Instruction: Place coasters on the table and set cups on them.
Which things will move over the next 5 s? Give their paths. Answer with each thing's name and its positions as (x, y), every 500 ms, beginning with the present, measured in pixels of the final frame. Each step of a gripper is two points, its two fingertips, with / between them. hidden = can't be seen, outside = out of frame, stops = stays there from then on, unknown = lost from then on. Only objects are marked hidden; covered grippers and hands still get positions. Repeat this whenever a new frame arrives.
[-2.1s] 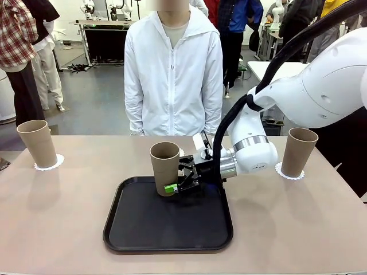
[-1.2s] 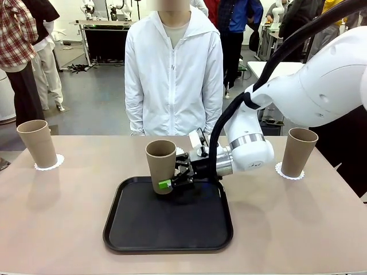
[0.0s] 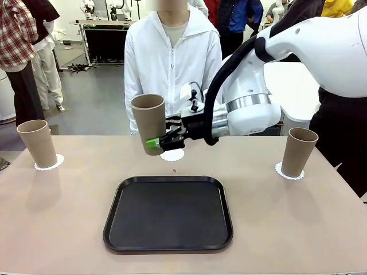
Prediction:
brown cup: (150, 124) (165, 112) (179, 100) (179, 100) (184, 112) (179, 120) (177, 127) (173, 132) (173, 133) (171, 136) (170, 136)
robot's right gripper: (149, 130)/(145, 144) (170, 110)/(167, 121) (177, 106)/(174, 115) (177, 107)/(174, 115) (181, 117)/(179, 124) (175, 126)/(173, 134) (172, 132)/(171, 140) (168, 138)/(167, 145) (169, 139)/(167, 146) (168, 141)/(167, 149) (168, 140)/(167, 149)

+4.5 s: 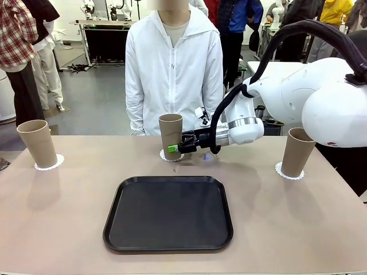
robot's right gripper: (168, 141)/(167, 149) (168, 140)/(167, 149) (169, 144)/(167, 154) (170, 146)/(168, 156) (173, 147)/(170, 156) (178, 148)/(175, 157) (191, 141)/(183, 150) (221, 138)/(206, 148) (223, 117)/(206, 130) stops

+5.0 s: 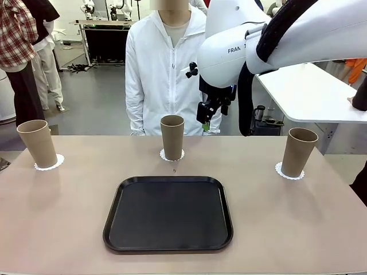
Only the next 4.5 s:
robot's right gripper: (223, 114)/(205, 128) (223, 114)/(205, 128) (246, 107)/(222, 112) (304, 118)/(283, 109) (318, 125)/(311, 108) (319, 141)/(316, 123) (319, 141)/(316, 123) (322, 149)/(321, 123) (351, 146)/(354, 115) (350, 148)/(353, 118)

